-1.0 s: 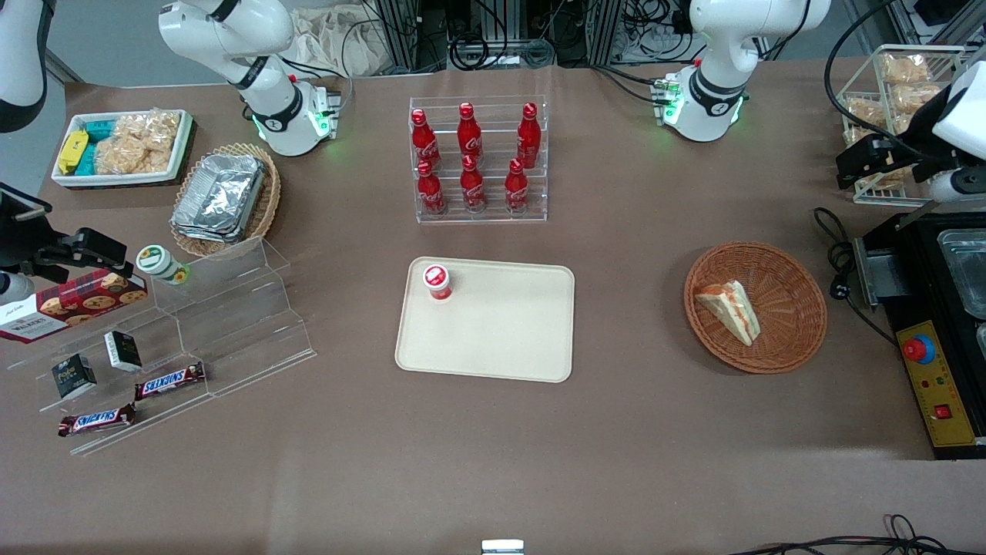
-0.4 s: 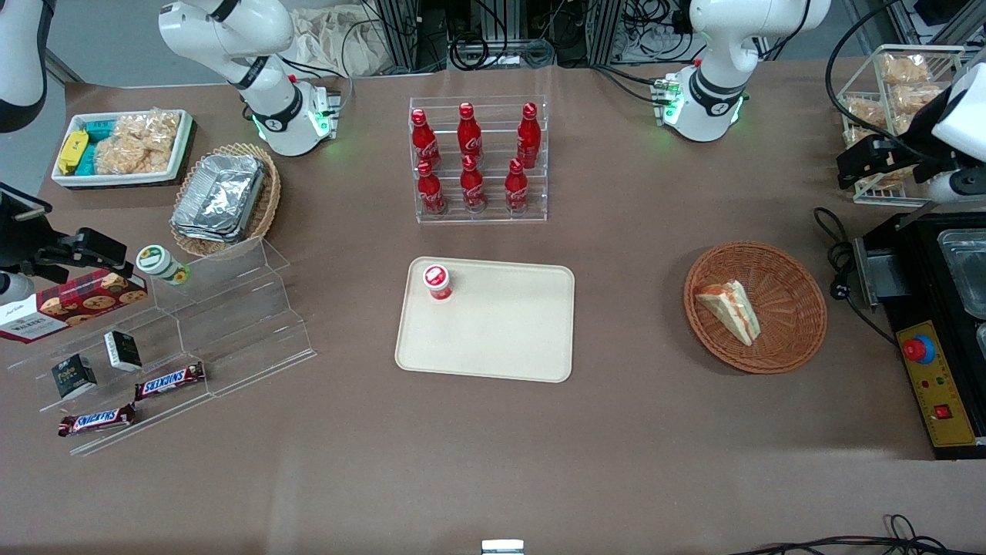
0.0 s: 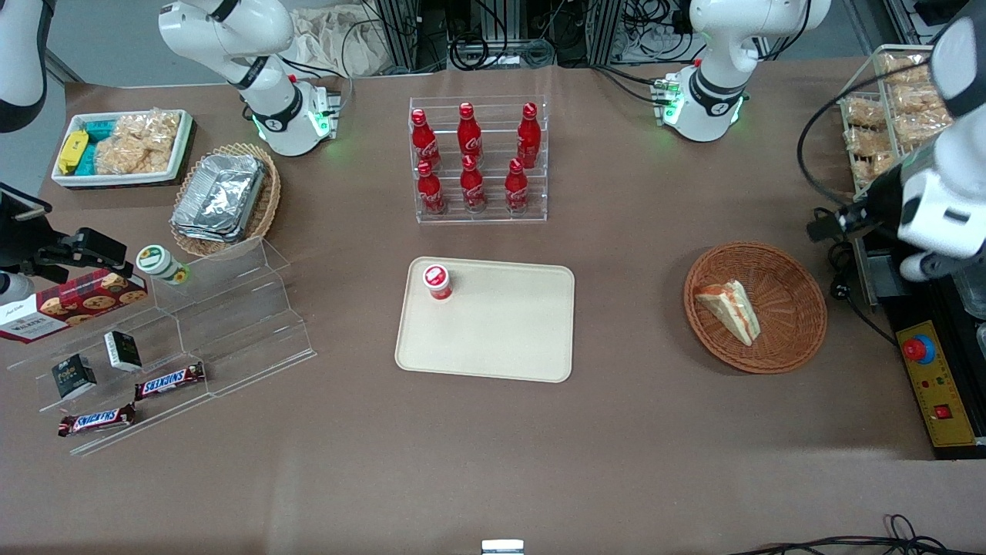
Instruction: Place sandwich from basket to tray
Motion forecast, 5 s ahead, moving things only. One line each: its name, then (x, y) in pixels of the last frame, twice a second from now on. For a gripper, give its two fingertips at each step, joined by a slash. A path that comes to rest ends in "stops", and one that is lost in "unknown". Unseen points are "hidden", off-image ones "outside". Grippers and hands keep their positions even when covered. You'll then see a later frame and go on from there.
wrapped triangular sandwich: (729, 310) (729, 310) (729, 310) (729, 310) (737, 309) (792, 279) (763, 208) (604, 205) (580, 250) (556, 295) (542, 321)
gripper: (816, 245)/(870, 223) (760, 318)/(795, 288) (719, 326)/(749, 298) (713, 318)/(743, 293) (727, 314)/(738, 304) (788, 271)/(797, 265) (751, 194)/(763, 189) (596, 180)/(609, 177) (536, 263)/(547, 262) (534, 303)/(544, 302) (531, 314)/(550, 311)

